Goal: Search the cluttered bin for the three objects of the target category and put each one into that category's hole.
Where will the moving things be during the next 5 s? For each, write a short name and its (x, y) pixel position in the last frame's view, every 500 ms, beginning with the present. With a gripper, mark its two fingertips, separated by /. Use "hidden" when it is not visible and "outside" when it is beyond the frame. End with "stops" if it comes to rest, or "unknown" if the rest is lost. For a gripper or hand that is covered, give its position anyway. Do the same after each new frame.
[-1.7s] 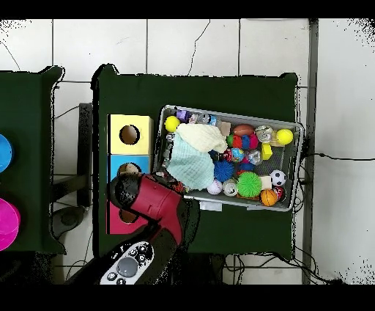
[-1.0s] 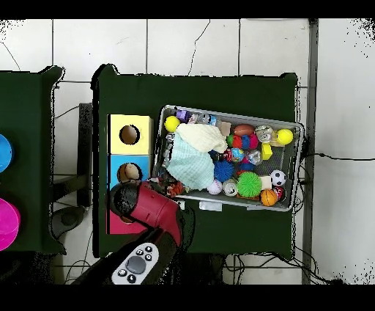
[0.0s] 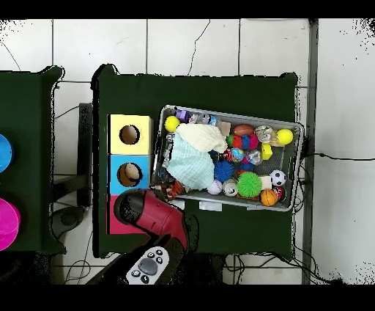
small dark orange basketball: (174, 189) (175, 190) (176, 192) (173, 204) (170, 214) (159, 211) (148, 205) (140, 200) (135, 197) (134, 197) (129, 200)
gripper: (167, 192)/(169, 203) (169, 199)/(169, 199) (170, 199)/(170, 199) (174, 210)/(174, 210) (174, 219)/(174, 219) (164, 214)/(164, 214) (152, 209)/(152, 209) (142, 203)/(142, 203) (134, 203)/(134, 203) (128, 205)/(128, 205) (124, 209)/(124, 209)

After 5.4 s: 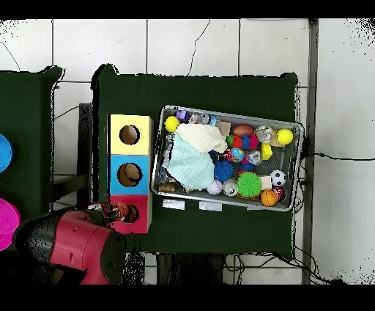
small dark orange basketball: (121, 211) (122, 211) (131, 210) (138, 209) (139, 208) (136, 210) (134, 211) (132, 211) (129, 211) stops
gripper: (119, 215)/(119, 215) (119, 218)/(119, 218) (130, 218)/(130, 218) (138, 215)/(138, 215) (138, 214)/(138, 214) (134, 217)/(134, 217) (133, 217)/(133, 217) (131, 217)/(131, 217) (128, 218)/(128, 218) (130, 216)/(132, 229) (129, 216)/(130, 229)

